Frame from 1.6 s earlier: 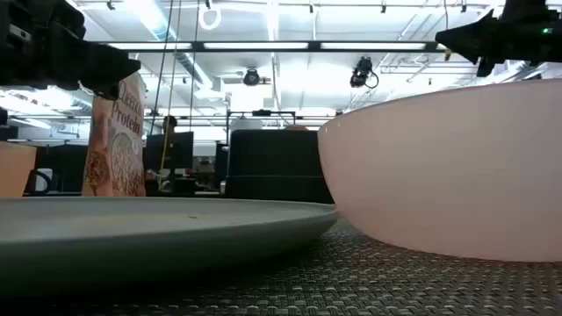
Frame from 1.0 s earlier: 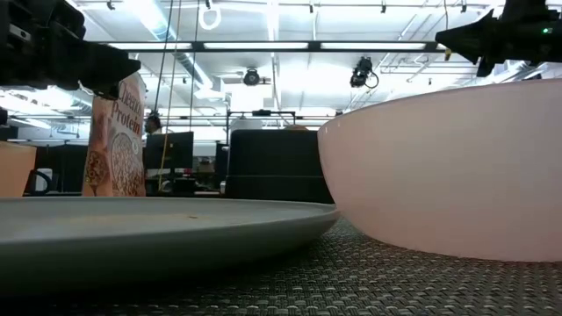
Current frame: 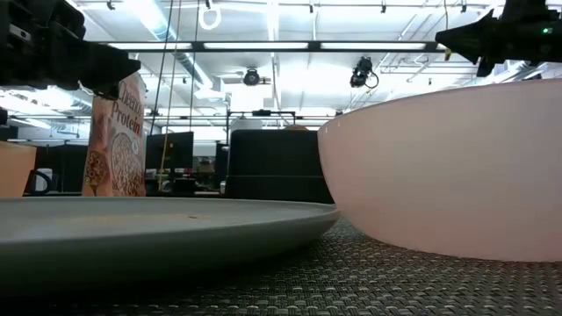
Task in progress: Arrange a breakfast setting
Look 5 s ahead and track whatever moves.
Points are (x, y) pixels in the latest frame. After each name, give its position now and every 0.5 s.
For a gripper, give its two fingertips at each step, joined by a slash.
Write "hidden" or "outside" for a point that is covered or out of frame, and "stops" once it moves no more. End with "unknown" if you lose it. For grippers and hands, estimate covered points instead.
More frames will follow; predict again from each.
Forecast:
robot's left gripper: (139, 67)/(128, 59) (139, 67)/(128, 59) (138, 37)/(127, 26) (134, 18)/(125, 2) outside (82, 72)/(93, 68) (71, 113)/(94, 114) (86, 103)/(116, 104) (89, 121)/(118, 123) (88, 140)/(113, 142) (91, 161)/(110, 162)
robot's right gripper: (435, 38)/(434, 38) (435, 37)/(434, 38) (435, 38)/(434, 38) (438, 27)/(438, 28) (443, 18)/(443, 19) (425, 28)/(425, 29) (414, 28)/(414, 29) (409, 23)/(409, 25) (410, 16)/(409, 18) stops

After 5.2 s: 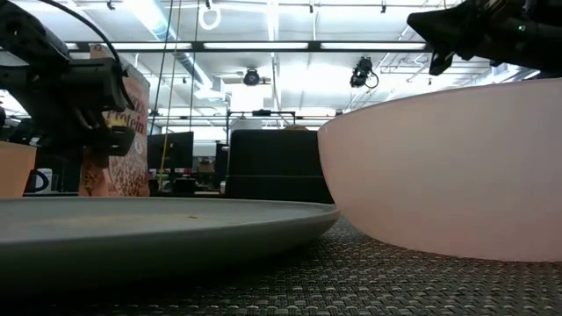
Cheerios Protein cereal box: (116, 125) (121, 104) (175, 42) (220, 31) (236, 29) (228, 33) (225, 37) (225, 38) (226, 36) (228, 34) (238, 40)
robot's left gripper: (92, 163)/(106, 164) (100, 129)/(109, 131) (138, 53)/(145, 53) (178, 17)/(178, 11) (146, 8)/(138, 6) (134, 16)/(125, 14) (138, 24)/(128, 20) (136, 20)/(127, 15) (138, 18)/(127, 13) (142, 17)/(132, 12) (149, 15)/(135, 8)
robot's right gripper: (407, 20)/(406, 21) (408, 18)/(407, 19) (405, 32)/(404, 33) (399, 34)/(399, 35) (409, 35)/(408, 36) outside outside outside outside outside outside

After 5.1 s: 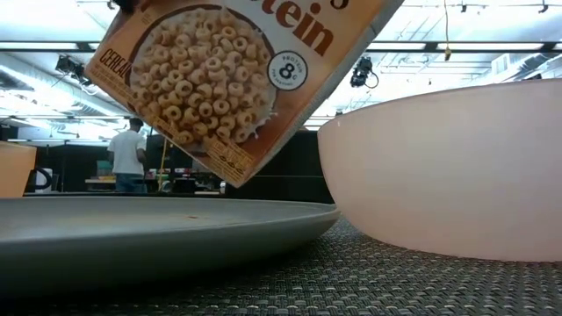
Cheerios Protein cereal box: (241, 42) (229, 36) (221, 14) (221, 10) (221, 11) (224, 11) (225, 9) (233, 10) (216, 12) (205, 12) (231, 4)
robot's left gripper: (144, 19)/(129, 13) (97, 41)/(85, 31) (103, 68)/(85, 62) (110, 64)/(85, 49) (121, 34)/(100, 20) (149, 37)/(135, 26) (155, 37)/(149, 32) (139, 23)/(123, 8) outside outside outside

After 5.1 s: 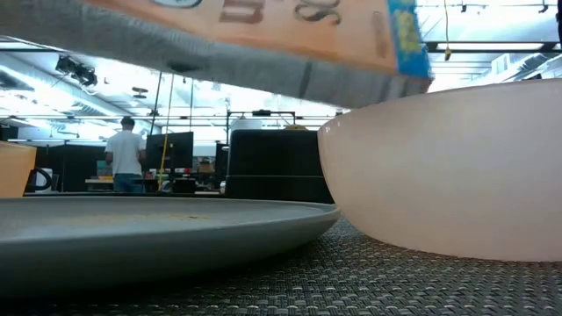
Cheerios Protein cereal box: (237, 2) (262, 5) (263, 5) (263, 7) (266, 8) (276, 5) (284, 4) (292, 4) (308, 2) (326, 2) (326, 2)

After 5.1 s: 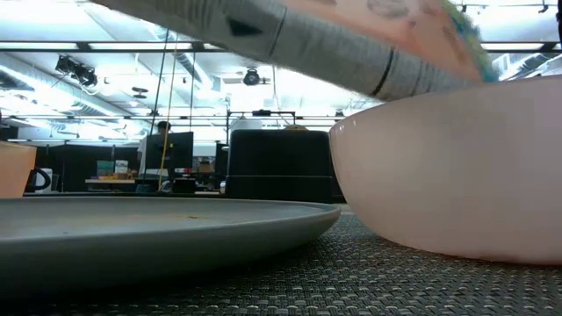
Cheerios Protein cereal box: (325, 2) (333, 2) (328, 2) (319, 2) (303, 4) (282, 9) (268, 10) (267, 5) (264, 4) (255, 8) (231, 16)

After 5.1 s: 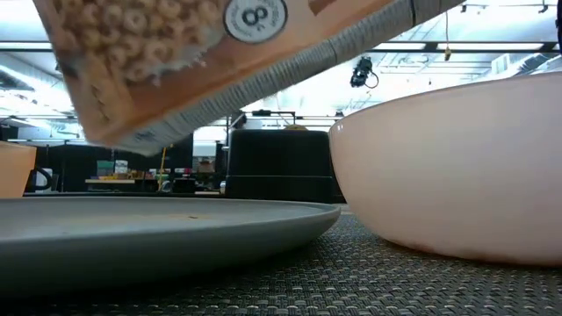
Cheerios Protein cereal box: (224, 18) (205, 14) (220, 7) (232, 5) (246, 4) (250, 2) (259, 2) (266, 5) (272, 7) stops
robot's left gripper: (112, 13)/outside (128, 25)/(100, 2) (168, 13)/outside (192, 14)/outside outside outside outside outside outside outside outside
robot's right gripper: outside outside outside outside outside outside outside outside/(302, 7) (313, 5)/(305, 20) (316, 10)/(308, 26) outside/(310, 16)

